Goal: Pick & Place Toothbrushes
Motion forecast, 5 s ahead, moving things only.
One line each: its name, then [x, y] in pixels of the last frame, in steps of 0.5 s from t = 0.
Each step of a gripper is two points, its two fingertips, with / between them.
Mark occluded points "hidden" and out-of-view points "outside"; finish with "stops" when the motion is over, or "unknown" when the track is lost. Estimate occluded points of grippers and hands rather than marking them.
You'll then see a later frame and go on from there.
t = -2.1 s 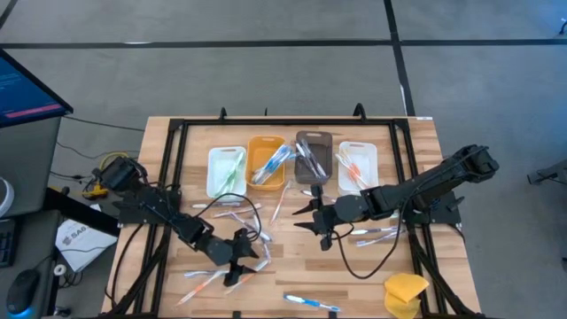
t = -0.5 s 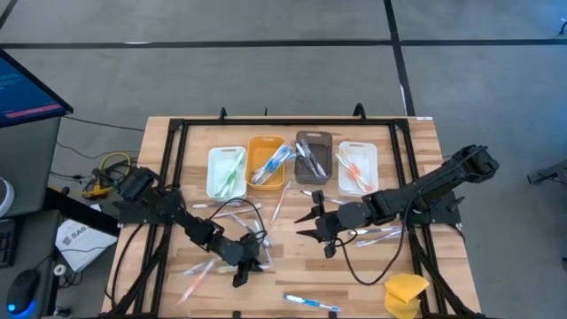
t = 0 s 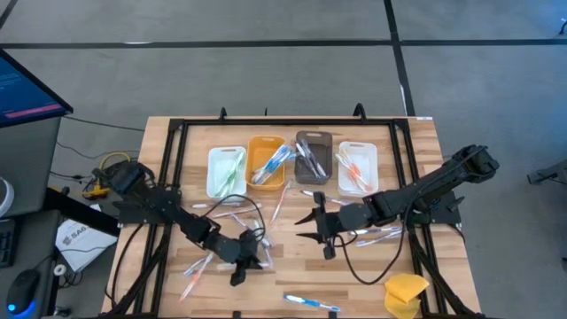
orange toothbrush: [243, 266] [241, 260] [241, 254] [246, 248] [247, 245] [249, 242] [250, 242] [253, 243] [288, 235] [316, 215] [340, 188]
robot's left gripper: [261, 267]/[261, 268] [263, 258]/[262, 259] [263, 258]/[262, 259] [270, 247]/[270, 248] [270, 246]/[270, 247] [273, 242]/[273, 243] [273, 243]/[273, 245] [273, 246]/[272, 249] [275, 240]/[271, 255] [263, 232]/[258, 248] [259, 226]/[257, 239]
robot's right gripper: [297, 235]/[295, 226] [297, 240]/[295, 231] [289, 244]/[287, 234] [269, 258]/[266, 240] [252, 261]/[249, 242] [251, 257]/[249, 238] [251, 252]/[249, 241] [252, 242]/[252, 241] [271, 237]/[271, 236] [331, 190]/[331, 189] [354, 168]/[355, 167]

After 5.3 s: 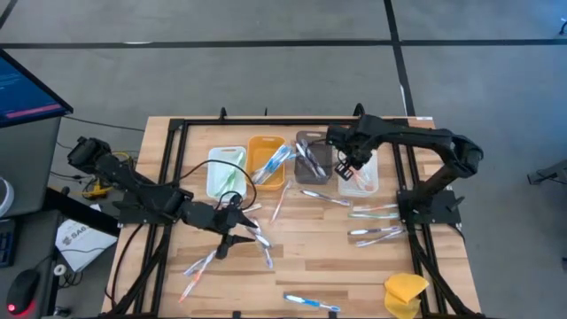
robot's right gripper: [357, 164]/[357, 163] [358, 168]/[358, 167] [368, 175]/[368, 174] [363, 176]/[364, 175] [361, 179]/[362, 178] [361, 178]/[364, 175] [359, 174]/[363, 170] [353, 175]/[356, 170] [358, 204]/[360, 198] [362, 226]/[365, 220] [363, 238]/[365, 232]

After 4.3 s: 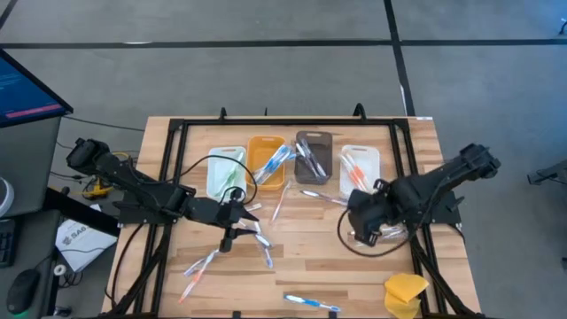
robot's right gripper: [362, 218]/[365, 211] [363, 236]/[365, 230] [366, 228]/[368, 222] [372, 223]/[375, 217] [370, 232]/[373, 227] [375, 241]/[375, 235] [371, 247]/[371, 241] [373, 246]/[372, 240] [373, 246]/[372, 244] [371, 245]/[371, 245] [358, 250]/[358, 250]

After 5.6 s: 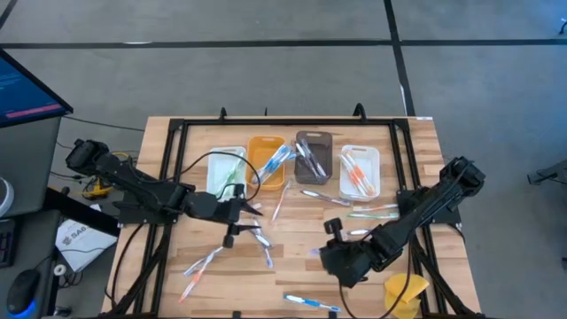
purple toothbrush: [335, 251] [326, 229] [316, 208] [313, 181] [314, 161] [315, 154] [313, 155] stops
robot's right gripper: [321, 250]/[321, 250] [302, 243]/[302, 243] [299, 210]/[299, 210] [302, 176]/[302, 176] [308, 156]/[309, 156] [312, 145]/[312, 145] [305, 147]/[305, 147] [306, 150]/[306, 150] [306, 155]/[308, 154] [309, 151]/[312, 147] [318, 166]/[320, 162]

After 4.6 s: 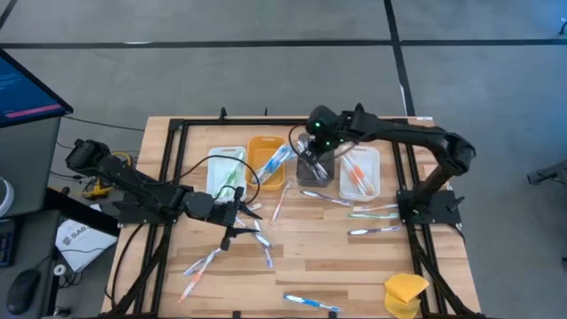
robot's right gripper: [308, 150]/[311, 147] [324, 176]/[326, 172] [339, 220]/[338, 214] [358, 234]/[358, 229] [361, 234]/[361, 229] [361, 234]/[361, 229] [360, 235]/[359, 230] [360, 235]/[359, 230] [360, 235]/[359, 230] [359, 234]/[359, 233] [355, 237]/[355, 236]

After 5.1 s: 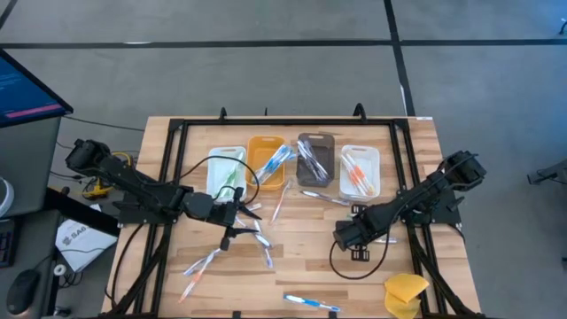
purple toothbrush: [371, 237] [371, 237] [368, 238] [354, 231] [337, 210] [325, 184] [319, 170] [315, 162] stops
robot's right gripper: [354, 237]/[354, 236] [354, 237]/[354, 237] [351, 238]/[351, 238] [336, 233]/[336, 232] [322, 209]/[322, 209] [310, 178]/[310, 177] [303, 150]/[303, 150] [300, 145]/[301, 145] [304, 149]/[304, 148] [303, 151]/[306, 147] [305, 151]/[309, 147]

